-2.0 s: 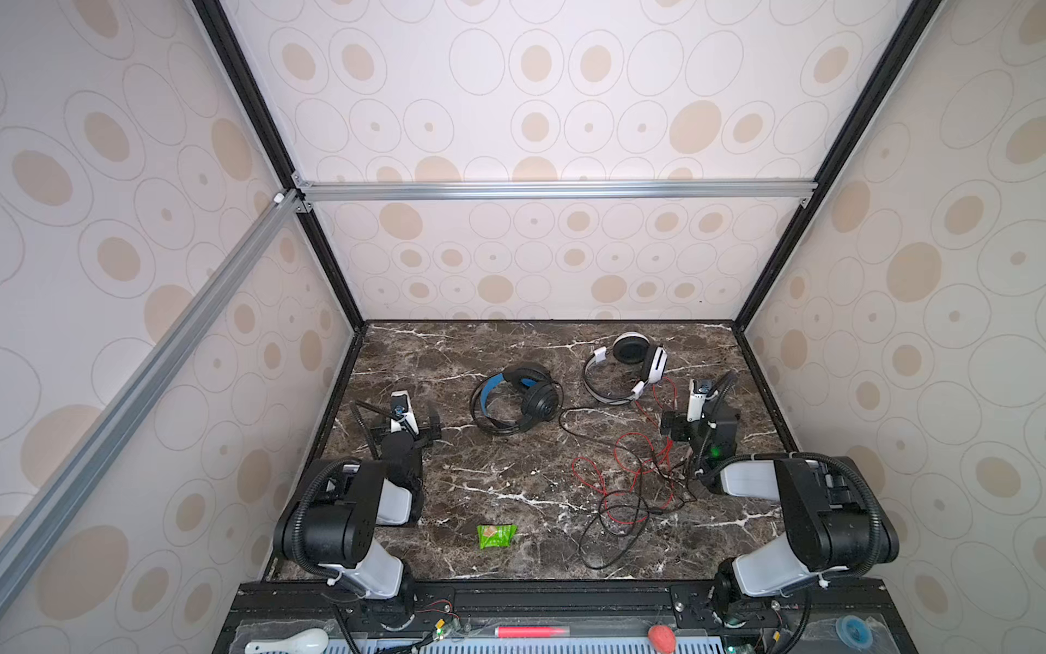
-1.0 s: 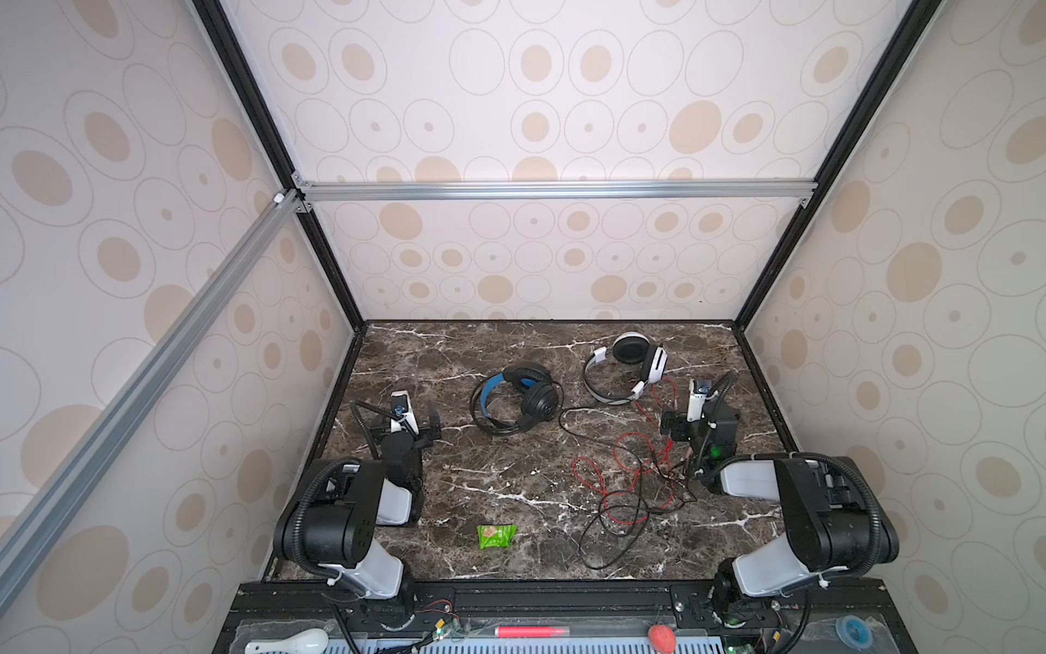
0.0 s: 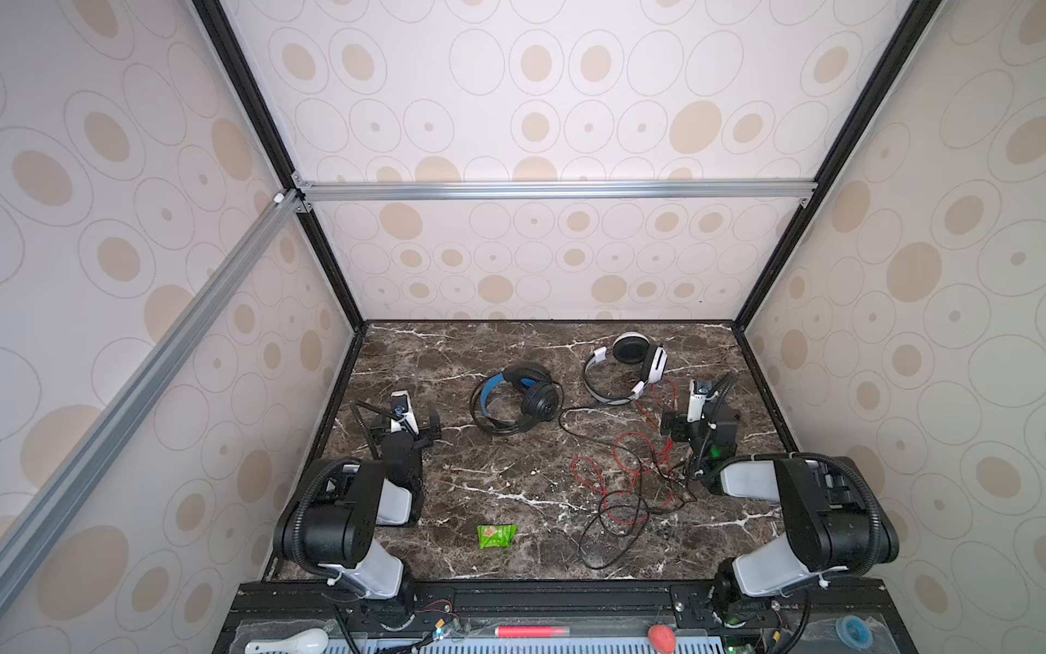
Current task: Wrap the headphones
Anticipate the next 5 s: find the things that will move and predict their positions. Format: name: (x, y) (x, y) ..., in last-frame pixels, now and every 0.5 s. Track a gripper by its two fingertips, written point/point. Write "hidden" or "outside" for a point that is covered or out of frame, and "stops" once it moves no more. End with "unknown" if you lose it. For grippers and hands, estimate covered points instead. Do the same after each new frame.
left gripper: (431, 412)/(438, 415) (431, 412)/(438, 415) (430, 407)/(437, 410) (424, 387)/(432, 390) (444, 372)/(455, 382) (474, 376)/(487, 390) (489, 380)/(503, 396) (487, 386)/(502, 402) (486, 393)/(499, 406) (486, 392)/(496, 402) (487, 389)/(493, 396)
right gripper: (662, 419)/(668, 412) (662, 419)/(668, 412) (663, 415)/(670, 408) (669, 400)/(676, 392) (645, 399)/(653, 388) (627, 402)/(633, 386) (614, 401)/(619, 384) (611, 406)/(614, 388) (608, 406)/(612, 389) (605, 407)/(607, 391) (601, 408)/(602, 393)

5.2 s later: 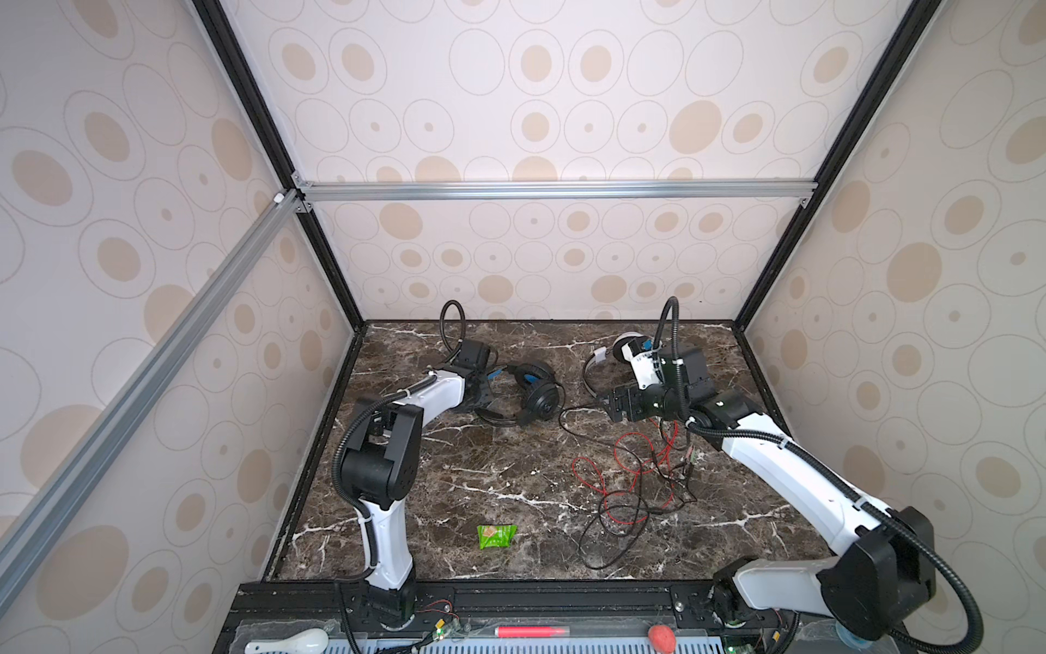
black and blue headphones: (520, 392) (515, 335) (520, 294) (526, 284) (526, 283) (518, 287) (513, 321) (538, 374) (556, 392) (564, 398) (573, 385)
left gripper: (487, 387)/(492, 394) (472, 333)/(477, 340) (469, 291)/(474, 298) (472, 280)/(476, 287) (469, 280)/(474, 287) (460, 287)/(465, 293) (460, 318)/(465, 325) (489, 358)/(494, 364) (504, 366)/(509, 373) (511, 367)/(516, 374) (515, 352)/(520, 360)
right gripper: (600, 409)/(600, 394) (588, 402)/(588, 389) (572, 389)/(573, 376) (559, 378)/(561, 368) (561, 375)/(564, 368) (583, 372)/(586, 367) (608, 361)/(611, 358) (598, 359)/(601, 354) (586, 356)/(589, 351) (586, 348)/(589, 343) (602, 338)/(605, 333)

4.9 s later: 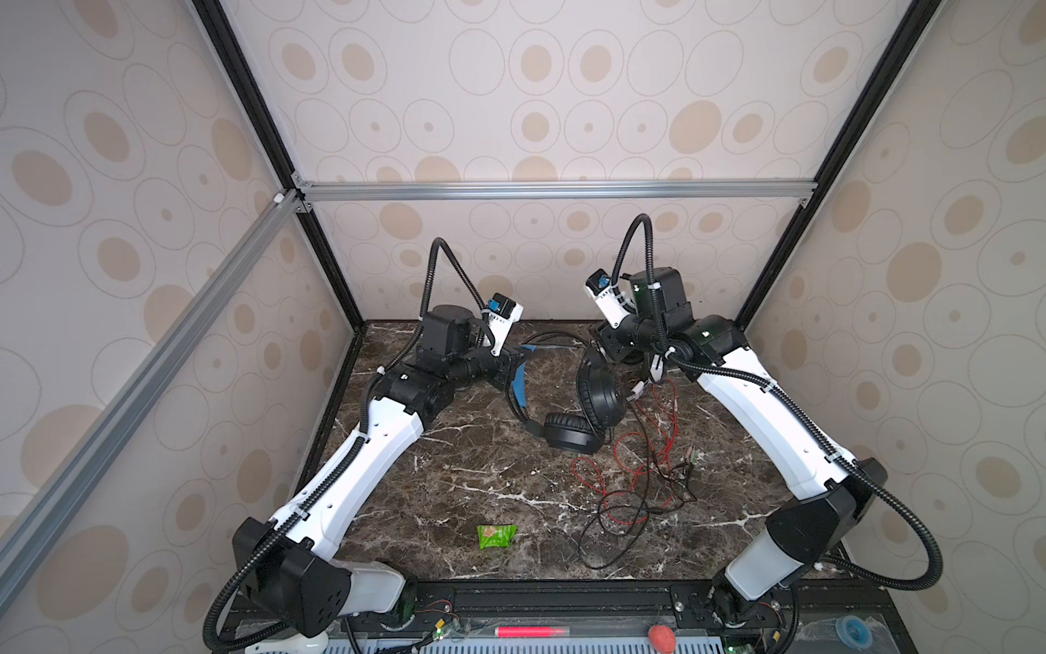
black and blue headphones: (569, 396) (583, 355) (588, 325) (588, 296) (585, 270) (567, 251) (553, 255) (541, 280) (541, 311) (543, 338) (549, 382)
black headphone cable: (631, 482) (626, 468) (624, 458) (624, 449) (624, 441) (616, 433) (613, 436) (610, 448) (608, 455) (611, 467) (606, 484)
left gripper: (513, 363)/(518, 371) (521, 322)/(525, 330) (520, 302)/(524, 310) (518, 283)/(521, 292) (516, 268)/(519, 278) (502, 268)/(507, 275) (494, 278)/(500, 284) (494, 300)/(500, 305) (500, 325)/(507, 330) (505, 340)/(511, 345) (501, 364)/(506, 369)
right gripper: (597, 337)/(600, 332) (618, 340)/(619, 335) (613, 354)/(614, 349) (591, 367)/(593, 362) (576, 380)/(578, 375) (588, 400)/(591, 395) (586, 418)/(590, 414) (572, 430)/(577, 427) (562, 423)/(567, 420) (566, 415)/(571, 411) (576, 407)/(581, 402)

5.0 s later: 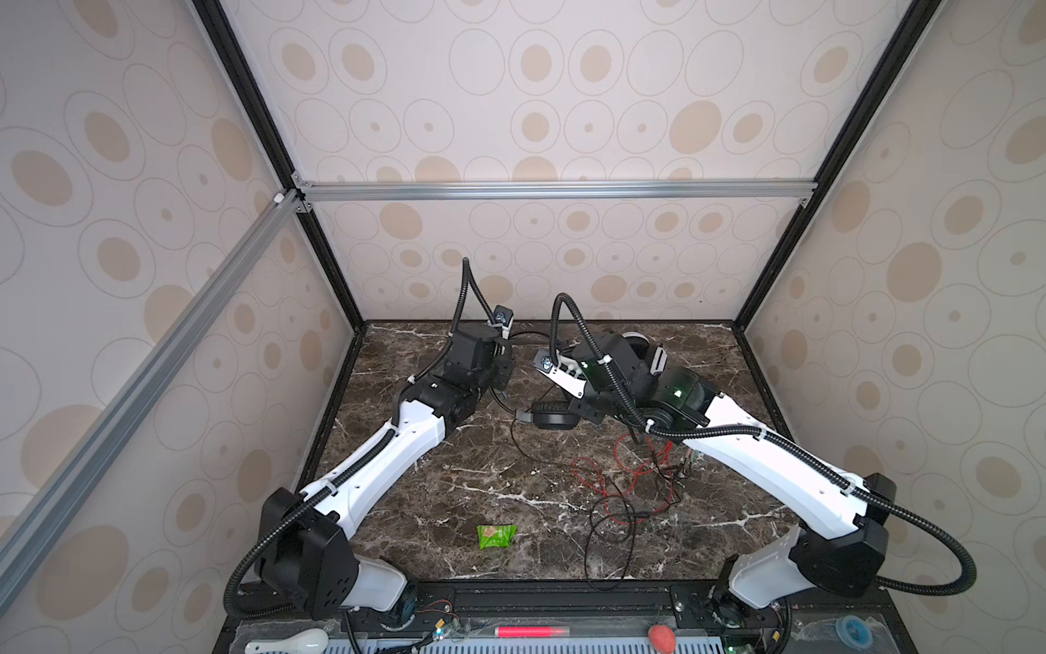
black and blue headphones: (549, 383) (546, 374) (559, 319) (567, 273) (577, 274) (583, 268) (580, 260) (559, 257) (539, 262) (544, 316) (541, 378)
black headphone cable: (606, 484) (605, 482) (601, 459) (601, 440) (602, 439) (603, 437) (605, 433) (602, 438) (598, 443) (601, 459) (611, 469)
left gripper: (502, 365)/(507, 370) (495, 356)/(500, 363) (494, 311)/(499, 319) (497, 270)/(500, 278) (509, 272)/(512, 281) (516, 269)/(519, 277) (513, 265)/(517, 273) (501, 273)/(506, 279) (490, 284)/(497, 289) (505, 320)/(512, 325) (503, 361)/(508, 366)
right gripper: (574, 409)/(579, 404) (615, 389)/(619, 379) (629, 392)/(631, 378) (585, 370)/(587, 355) (567, 355)/(568, 340) (558, 359)/(560, 347) (556, 381)/(557, 373) (559, 410)/(563, 405) (556, 433)/(561, 430) (569, 428)/(574, 425) (575, 409)/(580, 405)

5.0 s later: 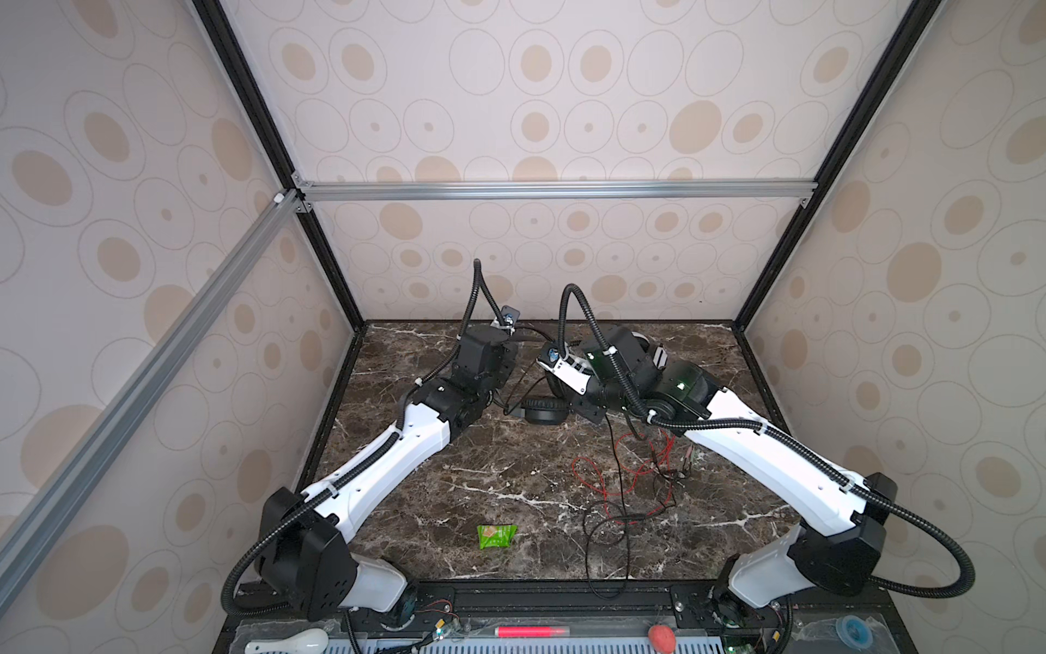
black and blue headphones: (541, 378) (551, 412) (556, 413) (569, 397) (587, 363) (605, 332) (616, 306) (616, 284) (598, 256) (571, 239) (560, 265)
black headphone cable: (611, 469) (616, 476) (617, 474) (613, 460) (611, 424) (610, 405) (608, 387) (608, 374) (600, 364) (586, 358) (580, 373)
left gripper: (503, 361)/(508, 366) (510, 383)/(515, 389) (510, 381)/(515, 387) (512, 365)/(517, 372) (515, 330)/(520, 338) (526, 302)/(529, 311) (527, 279)/(530, 288) (529, 266)/(532, 276) (517, 257)/(522, 266) (505, 263)/(511, 269) (504, 285)/(510, 290)
right gripper: (575, 409)/(580, 405) (579, 394)/(583, 389) (587, 380)/(592, 375) (605, 363)/(608, 358) (620, 356)/(623, 351) (622, 362)/(624, 357) (604, 371)/(606, 366) (582, 380)/(584, 375) (579, 395)/(581, 390) (577, 421)/(581, 416) (562, 431)/(567, 428)

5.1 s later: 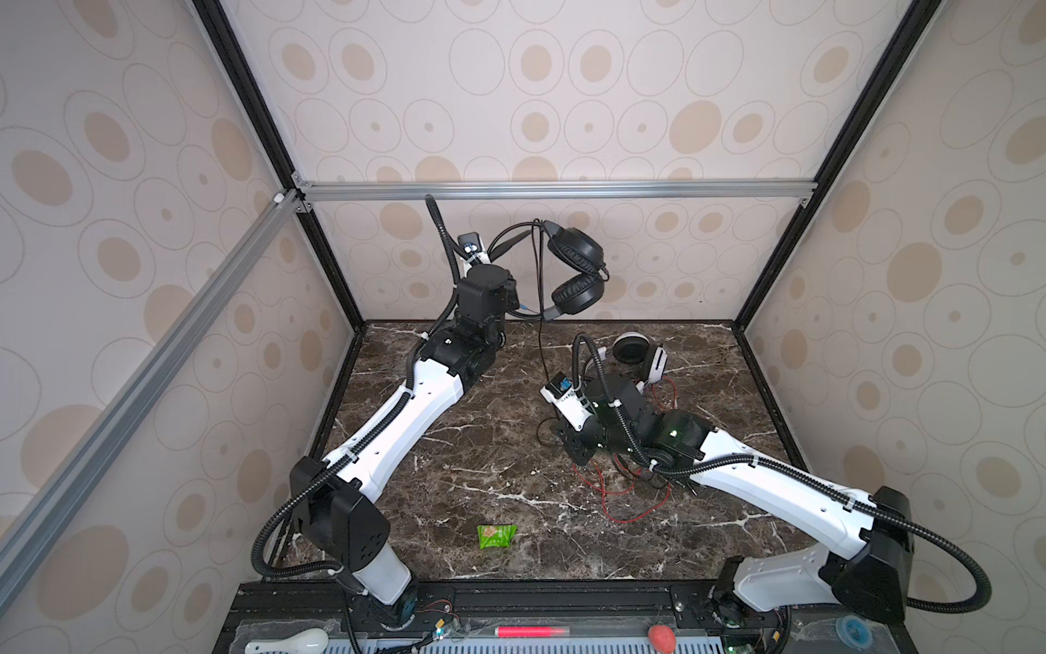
black and blue headphones: (557, 270) (549, 313) (544, 369) (551, 397) (562, 384) (574, 363) (585, 345) (597, 327) (582, 294) (548, 267) (538, 268)
black headphone cable: (579, 376) (580, 398) (588, 411) (597, 421) (598, 412) (599, 398) (600, 386) (601, 374) (588, 351) (571, 339) (562, 345)
left gripper: (503, 289)/(510, 294) (507, 318)/(514, 323) (501, 351)/(506, 357) (499, 370)/(504, 377) (502, 355)/(507, 362) (506, 332)/(511, 340) (511, 316)/(515, 326) (517, 301)/(520, 311) (497, 284)/(502, 294) (482, 284)/(488, 293) (484, 291)/(491, 298)
right gripper: (559, 433)/(564, 430) (570, 418)/(575, 415) (580, 396)/(584, 391) (586, 374)/(589, 369) (601, 361)/(604, 356) (614, 353)/(617, 348) (611, 362)/(613, 357) (608, 371)/(610, 366) (579, 383)/(580, 378) (577, 410)/(580, 405) (565, 434)/(570, 430)

